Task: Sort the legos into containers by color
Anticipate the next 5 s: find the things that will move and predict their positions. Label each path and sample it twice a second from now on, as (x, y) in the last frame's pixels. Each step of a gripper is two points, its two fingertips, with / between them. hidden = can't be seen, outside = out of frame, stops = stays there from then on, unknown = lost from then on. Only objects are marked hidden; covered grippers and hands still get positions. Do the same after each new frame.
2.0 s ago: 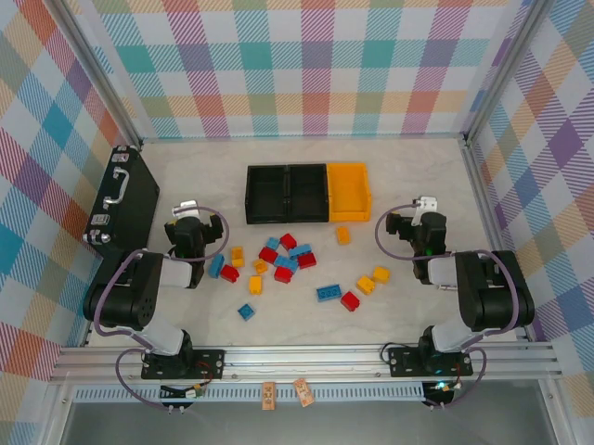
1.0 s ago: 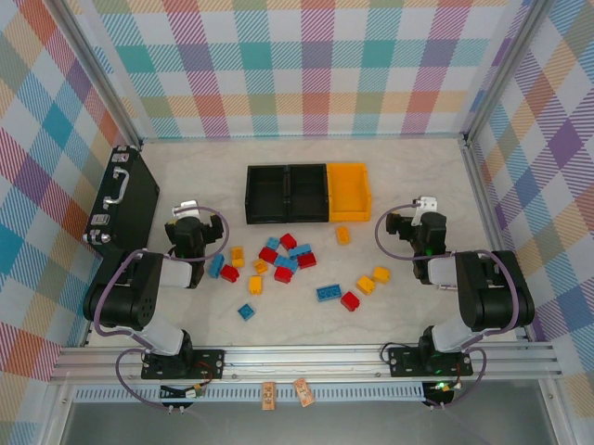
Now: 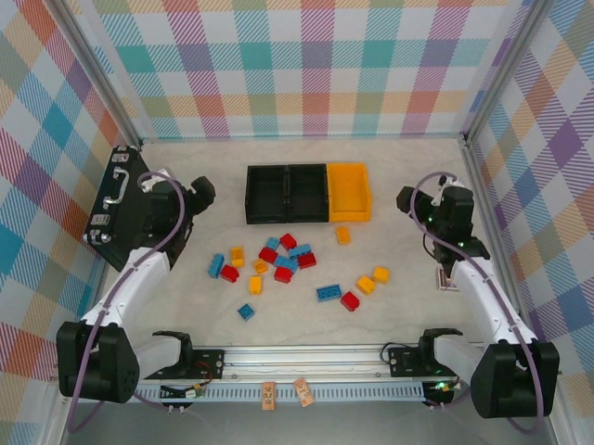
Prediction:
yellow lego brick: (381, 274) (381, 274) (381, 274) (380, 273) hidden hidden (348, 196) stops
robot's left gripper: (173, 194)/(194, 175) (240, 239)/(258, 232) (259, 260)/(280, 256) (263, 264)/(285, 261) (265, 257)/(285, 253) (262, 255)/(283, 250) (260, 256)/(281, 251) (257, 255)/(278, 250) (254, 255)/(277, 249) (255, 262)/(277, 256) (248, 278)/(269, 270)
robot's right gripper: (411, 189)/(434, 201) (386, 240)/(408, 251) (378, 265)/(398, 273) (380, 265)/(390, 269) (364, 207)/(375, 210) (351, 190)/(361, 192) (349, 192)/(361, 195) (348, 185)/(364, 189) (349, 203)/(366, 206) (340, 243)/(361, 244) (321, 271)/(346, 268)

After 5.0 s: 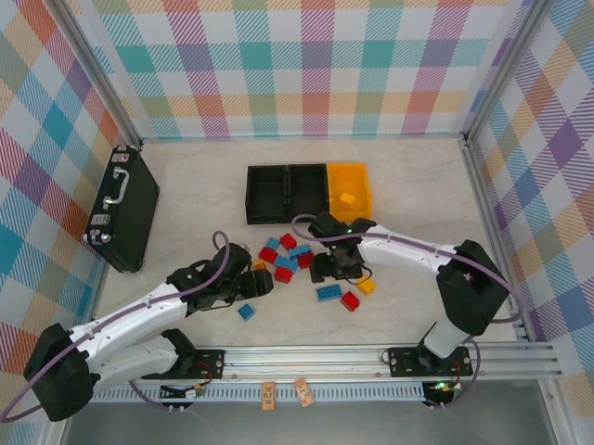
long blue lego brick: (329, 292) (329, 293) hidden (311, 208) (306, 199) stops
robot's left gripper: (248, 278)/(269, 271) (246, 281)/(267, 274) (246, 282)/(267, 274) (254, 257)/(275, 248) (254, 246)/(275, 238) (252, 248)/(273, 239) (252, 249)/(272, 240) (253, 250)/(273, 242) (275, 254)/(295, 251) (289, 264)/(309, 264) (293, 268)/(314, 269)
robot's right gripper: (321, 272)/(346, 269) (318, 290)/(341, 284) (308, 266)/(328, 261) (308, 208)/(327, 204) (302, 192)/(320, 188) (302, 197)/(321, 192) (300, 195)/(321, 190) (308, 195)/(329, 190) (339, 226)/(363, 227) (361, 264)/(385, 272) (358, 269)/(378, 278)

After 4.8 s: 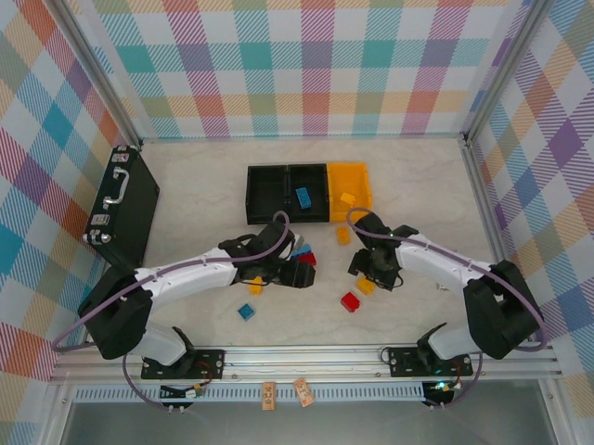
yellow lego brick: (366, 285) (364, 286) (363, 286) (358, 257) hidden hidden (346, 183) stops
robot's left gripper: (293, 267)/(314, 268) (293, 268)/(313, 269) (293, 268)/(313, 269) (291, 264)/(312, 264) (286, 254)/(308, 252) (284, 250)/(305, 248) (283, 250)/(304, 247) (279, 249)/(301, 245) (258, 249)/(279, 242) (229, 254)/(247, 245) (208, 256)/(225, 247)
robot's right gripper: (360, 268)/(382, 278) (359, 272)/(377, 280) (359, 277)/(373, 283) (356, 247)/(370, 252) (358, 189)/(371, 194) (350, 175)/(362, 179) (348, 179)/(361, 182) (348, 177)/(363, 181) (343, 182)/(360, 186) (330, 222)/(346, 224) (317, 247)/(333, 247)

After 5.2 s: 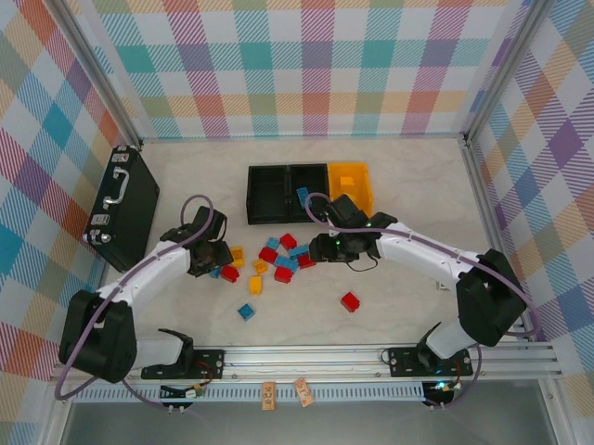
long blue lego brick: (216, 265) (217, 263) (217, 260) (218, 261) (219, 260) (244, 236) (288, 216) (304, 204) (311, 204) (309, 210) (309, 210)
robot's left gripper: (204, 257)/(220, 248) (203, 255)/(218, 247) (209, 246)/(215, 242) (206, 256)/(216, 250) (206, 255)/(212, 251) (238, 224)/(245, 221) (287, 201)/(294, 199) (305, 186)/(312, 184) (307, 188)/(317, 185) (305, 187)/(318, 183) (275, 208)/(291, 203)
robot's right gripper: (316, 250)/(332, 250) (315, 251)/(329, 251) (315, 252)/(329, 252) (314, 253)/(328, 253) (312, 252)/(326, 253) (317, 245)/(332, 247) (339, 236)/(355, 240) (348, 237)/(364, 241) (351, 236)/(367, 241) (351, 237)/(367, 242) (337, 245)/(354, 247)

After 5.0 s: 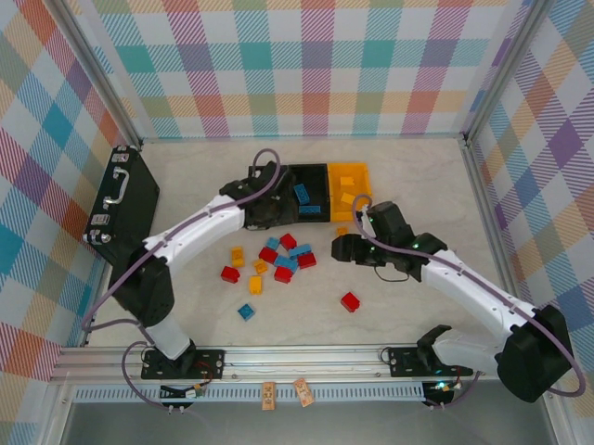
red lego brick: (230, 274) (230, 274) hidden hidden hidden hidden hidden hidden (265, 202) (267, 204) (267, 207)
robot's left gripper: (274, 209)/(290, 204) (227, 248)/(249, 236) (219, 270)/(241, 253) (220, 270)/(237, 256) (219, 274)/(229, 266) (220, 263)/(228, 257) (246, 214)/(254, 210) (263, 197)/(271, 194) (262, 195)/(270, 192) (262, 197)/(273, 193) (260, 194)/(274, 189)
robot's right gripper: (336, 245)/(353, 247) (309, 256)/(327, 254) (306, 253)/(323, 251) (306, 252)/(323, 251) (306, 252)/(324, 250) (307, 251)/(324, 250) (312, 230)/(330, 230) (315, 224)/(333, 226) (318, 228)/(336, 230) stops

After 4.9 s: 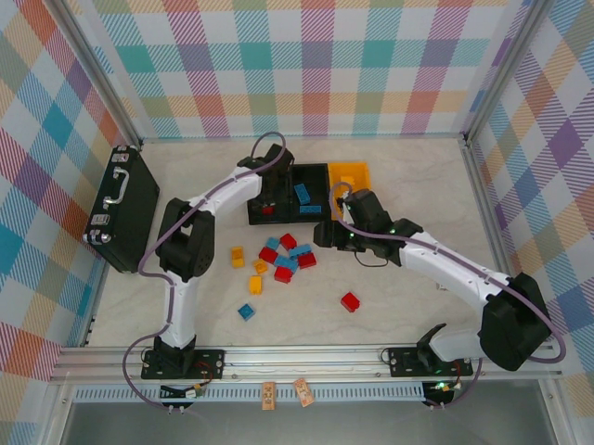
red lego brick: (283, 274) (283, 274) (283, 274) (283, 274) (282, 275) hidden hidden hidden hidden (276, 202) (280, 208)
robot's left gripper: (260, 196)/(274, 191) (257, 193)/(273, 187) (261, 223)/(278, 219) (272, 257)/(293, 256) (275, 266)/(295, 266) (277, 264)/(290, 265) (272, 240)/(285, 239) (260, 200)/(273, 198) (263, 191)/(275, 188) stops
robot's right gripper: (319, 231)/(337, 232) (326, 234)/(344, 236) (337, 250)/(357, 252) (344, 265)/(364, 268) (344, 268)/(364, 271) (343, 266)/(362, 269) (332, 253)/(350, 257) (318, 233)/(336, 236) stops

